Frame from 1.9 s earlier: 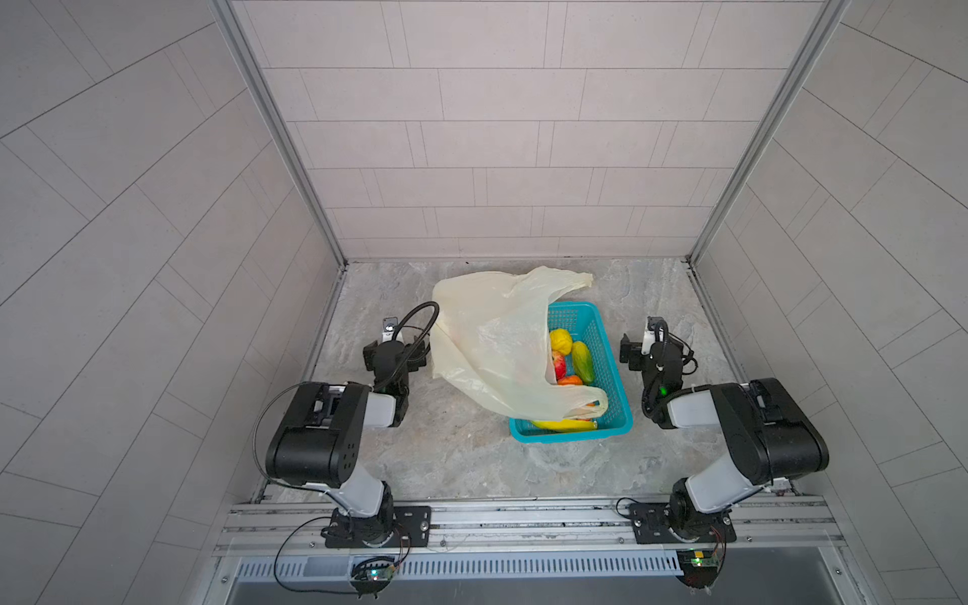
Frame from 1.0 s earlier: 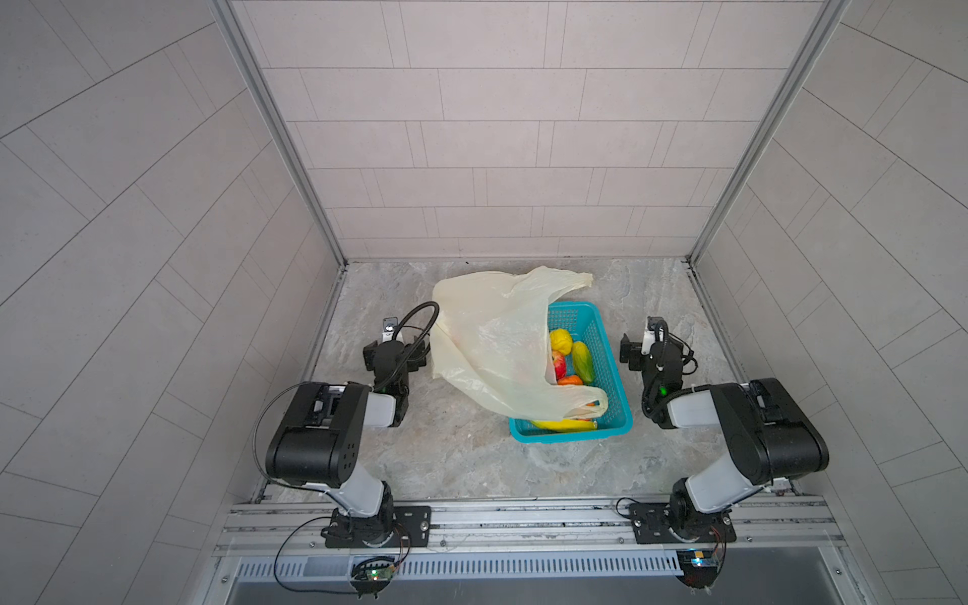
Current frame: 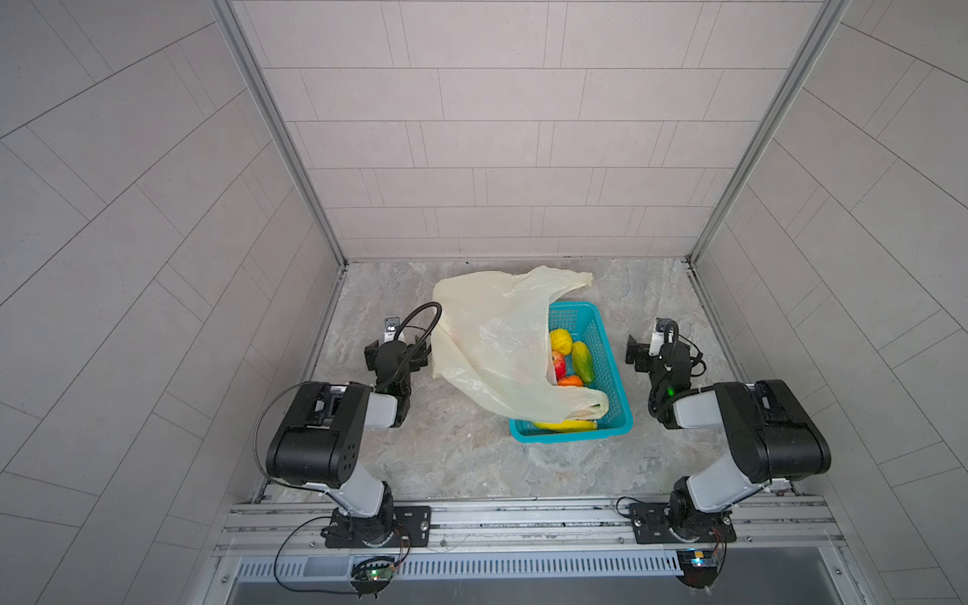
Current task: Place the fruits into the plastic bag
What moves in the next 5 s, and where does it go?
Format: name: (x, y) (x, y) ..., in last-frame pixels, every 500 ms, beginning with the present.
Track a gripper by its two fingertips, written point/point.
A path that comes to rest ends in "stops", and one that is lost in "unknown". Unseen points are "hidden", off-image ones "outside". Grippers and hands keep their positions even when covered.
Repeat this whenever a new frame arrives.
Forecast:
large orange: (570, 387) (570, 387) (570, 387) (570, 387) (570, 387) (570, 387) hidden hidden (574, 362) (535, 330) (512, 350)
left gripper: (393, 339)/(417, 339) (367, 307)/(394, 308) (500, 288)/(512, 307) (521, 313)/(526, 327) (524, 325)/(526, 333) (493, 323)/(495, 326) (483, 322)/(484, 325) stops
right gripper: (626, 360)/(632, 339) (637, 328)/(647, 307) (614, 341)/(619, 321) (611, 344)/(612, 324) (600, 350)/(600, 329) (578, 365)/(578, 342) (573, 387)/(571, 365) (571, 396)/(569, 373) (571, 374)/(569, 356) (528, 336)/(532, 322) (509, 358)/(501, 341)

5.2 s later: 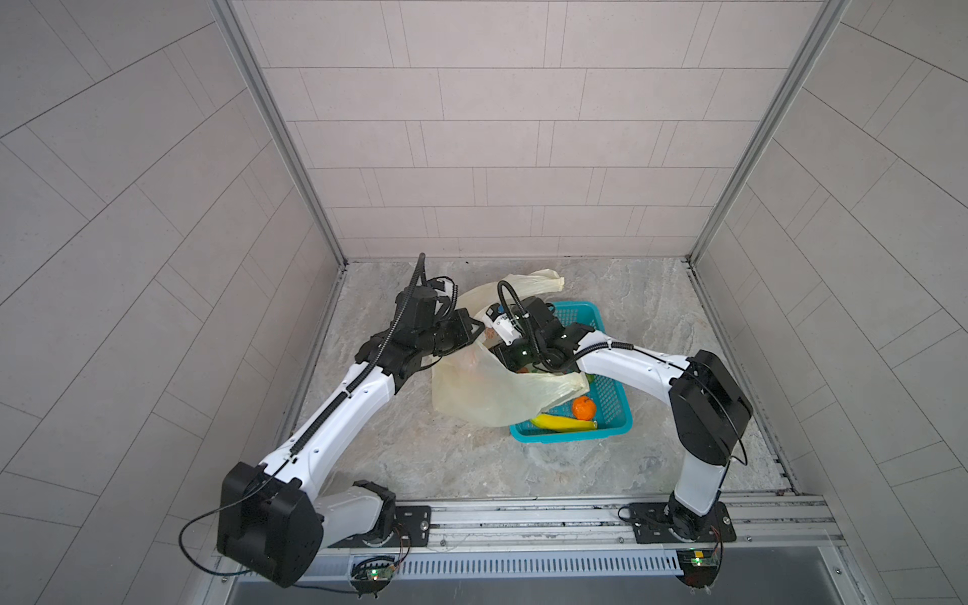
large orange: (504, 357) (463, 386) hidden hidden hidden hidden hidden hidden hidden hidden hidden
bumpy green fruit: hidden hidden hidden hidden hidden hidden hidden (534, 346) (503, 359) hidden hidden
right gripper: (502, 366)/(490, 348) (508, 372)/(489, 348) (529, 360)/(508, 340) (589, 365)/(583, 339) (555, 385)/(549, 362) (545, 384)/(540, 363) (548, 372)/(544, 353) (529, 358)/(523, 344) (501, 371)/(494, 358) (496, 383)/(487, 367) (493, 391)/(482, 372)

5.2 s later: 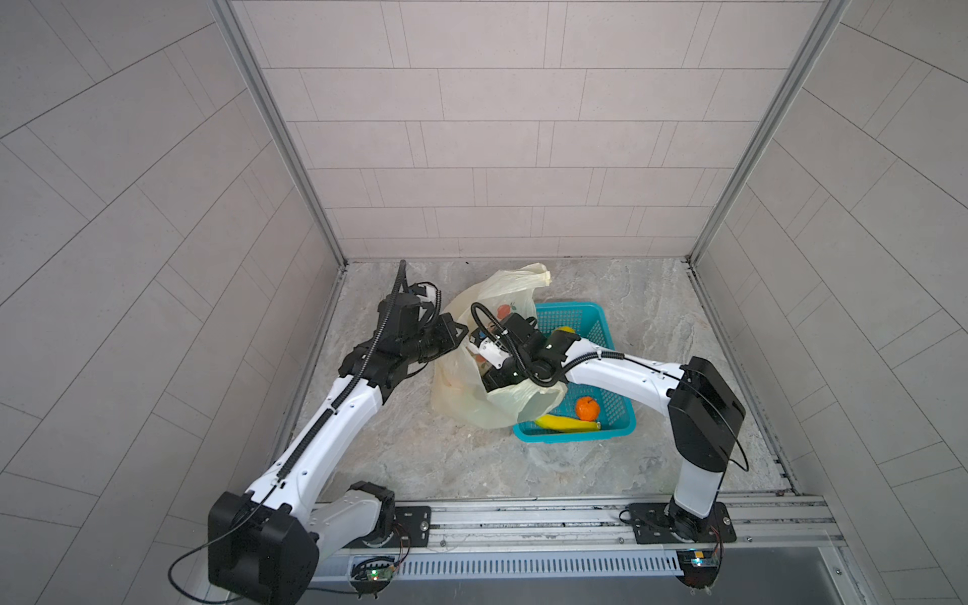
red apple: hidden hidden (561, 360) (561, 361) (562, 361) (566, 361) (557, 342) (509, 347) (490, 359) stops
right gripper: (492, 395)/(479, 374) (508, 385)/(492, 369) (565, 366)/(554, 344) (565, 367)/(555, 345) (560, 369)/(551, 349) (563, 370)/(554, 352) (553, 354)/(547, 338) (507, 359)/(500, 346) (500, 369)/(488, 354) (511, 366)/(494, 348) (552, 359)/(540, 337)

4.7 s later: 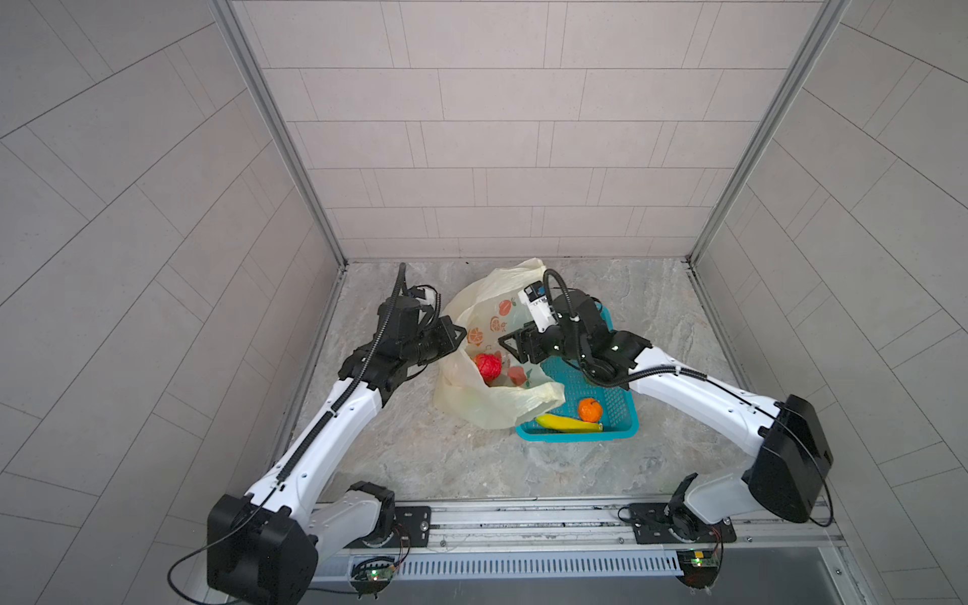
green-yellow mango: hidden (590, 365) (590, 365) (589, 364) (582, 359) (560, 341) (538, 323) (501, 326) (483, 340) stops
right gripper: (519, 360)/(499, 340) (575, 359)/(567, 335) (581, 376)/(577, 352) (577, 375)/(577, 354) (571, 374)/(575, 356) (554, 361)/(553, 344) (536, 348)/(531, 333) (503, 349)/(494, 336) (503, 355)/(490, 335) (516, 356)/(500, 333) (552, 356)/(537, 331)

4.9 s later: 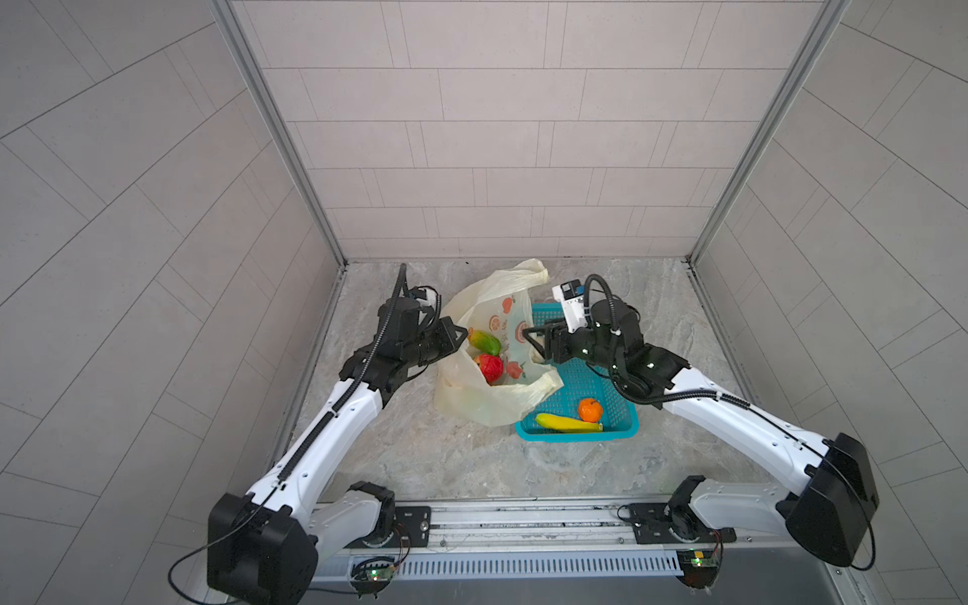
yellow lemon: hidden (560, 340) (558, 340) (560, 340) (561, 340) (557, 327) (488, 334) (479, 344) (475, 357) (474, 366) (473, 366)
right gripper: (541, 357)/(523, 331) (582, 352)/(573, 330) (559, 348)/(553, 327) (556, 347)/(553, 327) (558, 349)/(555, 331) (552, 339)/(546, 325) (485, 347)/(481, 335) (485, 368)/(474, 347) (490, 378)/(471, 355) (531, 354)/(510, 332) (547, 356)/(535, 333)

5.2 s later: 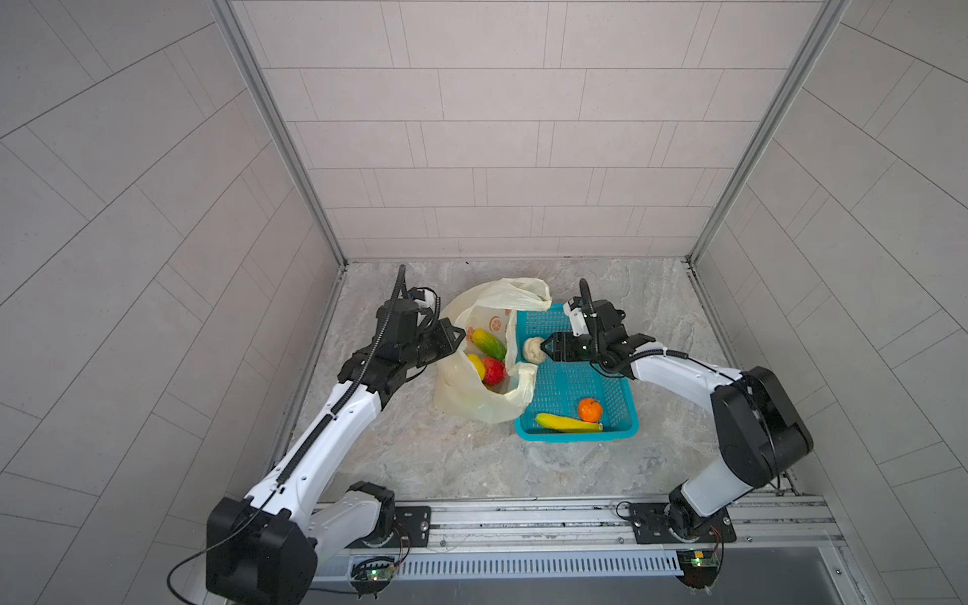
beige pear: (535, 349) (533, 349) (532, 349) (535, 346) (532, 333) (497, 334) (477, 331) (473, 330) hidden hidden hidden
right gripper: (549, 360)/(541, 339) (532, 356)/(525, 338) (529, 358)/(523, 342) (532, 355)/(526, 339) (528, 344)/(523, 330) (494, 348)/(488, 335) (476, 352)/(466, 336) (482, 354)/(465, 332) (504, 355)/(482, 335) (560, 378)/(544, 355) (582, 399)/(572, 378)

